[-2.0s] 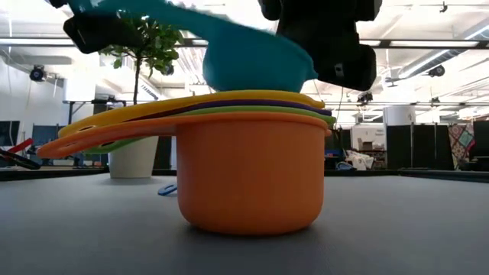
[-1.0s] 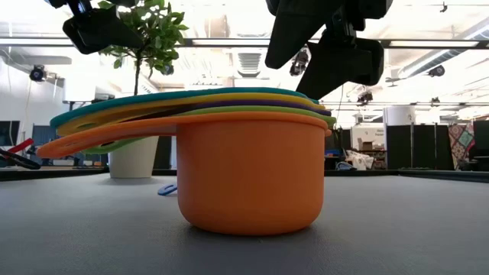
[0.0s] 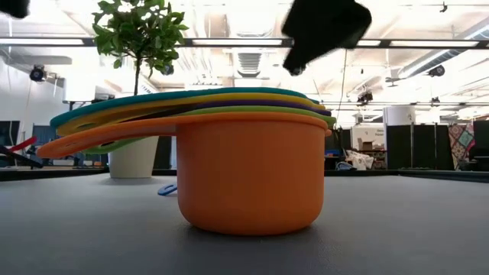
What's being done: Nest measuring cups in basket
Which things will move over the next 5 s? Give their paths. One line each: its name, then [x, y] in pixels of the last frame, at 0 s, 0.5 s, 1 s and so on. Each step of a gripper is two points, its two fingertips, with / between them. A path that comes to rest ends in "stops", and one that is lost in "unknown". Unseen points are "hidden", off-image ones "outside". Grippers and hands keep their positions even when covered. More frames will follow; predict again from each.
red measuring cup: hidden hidden hidden hidden hidden hidden [4, 93] [109, 49] [126, 21] [151, 16] [181, 52]
robot's left gripper: outside outside outside outside outside outside outside [113, 11]/[113, 11] outside outside outside
robot's right gripper: [295, 41]/[295, 66] outside outside outside outside outside outside outside outside outside outside

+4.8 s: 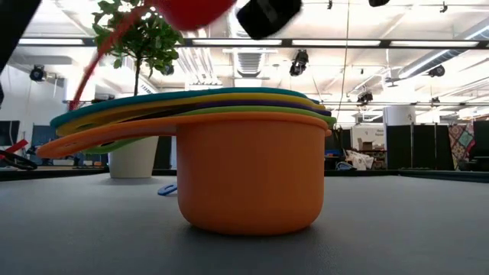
red measuring cup: [167, 17] [203, 105] stops
robot's left gripper: outside [245, 11]/[245, 11] [223, 24]/[223, 24] [197, 126]/[197, 124] [197, 168]/[206, 160] [202, 175]/[215, 175] [196, 178]/[212, 177] [203, 171]/[223, 166] [212, 161]/[238, 162] [200, 172]/[228, 178] [195, 182]/[218, 190]

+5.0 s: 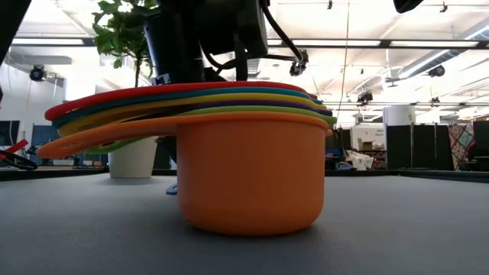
blue measuring cup: [200, 183] [199, 181] [191, 106] [183, 32] [194, 59] [193, 93] stops
robot's left gripper: [195, 182]/[218, 190] [204, 182]/[212, 188] [199, 117]/[201, 114] [167, 65]/[162, 47] [168, 67]/[157, 51] [180, 67]/[165, 42] [195, 49]/[175, 22] [187, 0]/outside [193, 67]/outside [193, 119]/[154, 90] [165, 160]/[122, 160]

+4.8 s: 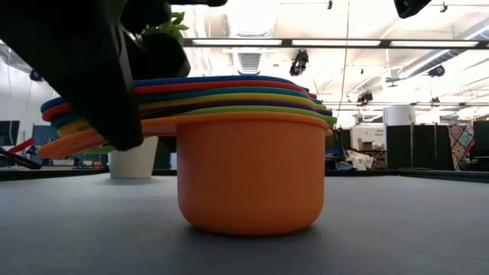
orange measuring cup: [229, 170] [231, 170] [246, 140] [260, 110] [266, 92] [257, 93] [248, 95] [254, 124] [261, 153] [258, 158] [256, 163]
green measuring cup: [231, 151] [231, 150] [245, 124] [258, 98] [263, 83] [255, 87] [247, 91] [253, 120] [259, 149] [257, 154] [255, 159]
purple measuring cup: [227, 139] [227, 138] [241, 114] [255, 89] [261, 77] [253, 83] [245, 89] [251, 118] [258, 147] [255, 152] [253, 157]
yellow measuring cup: [219, 126] [220, 125] [235, 104] [250, 82] [256, 72] [250, 79] [244, 86] [250, 115] [256, 144] [254, 150] [251, 155]
teal measuring cup: [212, 115] [215, 114] [230, 94] [245, 74] [252, 66] [247, 76] [242, 85] [248, 113] [254, 142] [252, 147] [250, 152]
red measuring cup: [202, 104] [208, 102] [224, 85] [240, 68] [248, 62] [244, 72] [241, 83] [246, 112] [252, 140] [250, 145] [247, 150]
blue measuring cup: [193, 93] [201, 92] [217, 77] [234, 62] [243, 58] [241, 70] [239, 82] [245, 110] [251, 138] [248, 143] [246, 149]
robot's left gripper: [177, 146]/[136, 138] [151, 163]/[118, 160] [148, 163]/[133, 161] [180, 108]/[170, 99] [218, 89]/[215, 84] [223, 92]/[223, 90] [223, 103]/[222, 102] [233, 131]/[232, 131] [235, 151]/[235, 151] [231, 145]/[231, 145] [260, 103]/[262, 101]
robot's right gripper: outside outside outside outside outside outside outside/[349, 9] outside/[349, 14] [358, 1]/[349, 17] stops

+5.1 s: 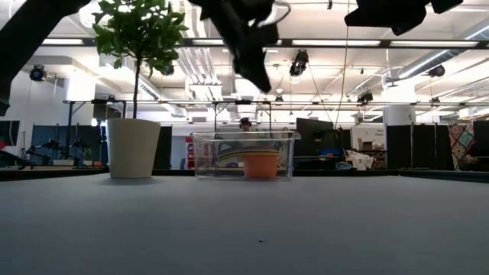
robot's left gripper: [264, 93]/[266, 90] [238, 30]/[239, 28] outside outside [117, 0]/outside [110, 27]/[107, 23] [104, 42]/[100, 40] [103, 51]/[100, 49] [108, 54]/[105, 52] stops
robot's right gripper: [358, 5]/[349, 19] [358, 5]/[349, 18] outside outside outside [395, 30]/[395, 30] [402, 40]/[402, 41] [405, 66]/[404, 66] [416, 68]/[415, 68] stops

